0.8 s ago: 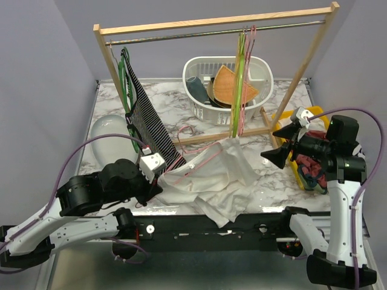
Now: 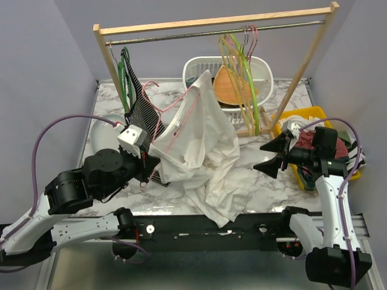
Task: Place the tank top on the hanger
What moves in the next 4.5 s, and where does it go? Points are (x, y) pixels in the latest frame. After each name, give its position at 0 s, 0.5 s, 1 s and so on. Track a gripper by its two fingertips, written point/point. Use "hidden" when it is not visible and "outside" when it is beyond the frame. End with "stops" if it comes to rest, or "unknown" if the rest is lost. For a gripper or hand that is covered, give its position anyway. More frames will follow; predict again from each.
white tank top: (203, 149) (193, 139) (189, 134) (184, 131) (181, 131) (180, 134) stops
pink hanger: (169, 126) (156, 105) (154, 95) (150, 87) (147, 84) (141, 89) stops
lime green hanger: (247, 81) (246, 79) (245, 76) (244, 73) (242, 71) (241, 70) (242, 70) (242, 71) (243, 73) (245, 74)
robot's left gripper: (160, 158)/(160, 158) (155, 140)/(155, 140) (158, 130)/(158, 130) (158, 117)/(158, 117) (153, 116)/(153, 116) (141, 117)/(156, 113) (133, 115)/(152, 109) (131, 124)/(150, 130) (160, 135)/(176, 151) (163, 136)/(176, 155)
robot's right gripper: (254, 165)/(260, 148) (254, 167)/(260, 149) (254, 167)/(260, 149) (254, 169)/(260, 149) (254, 169)/(260, 149) (254, 170)/(260, 150) (254, 170)/(260, 150) (257, 167)/(265, 148) (290, 147)/(317, 138) (335, 134)/(372, 141)

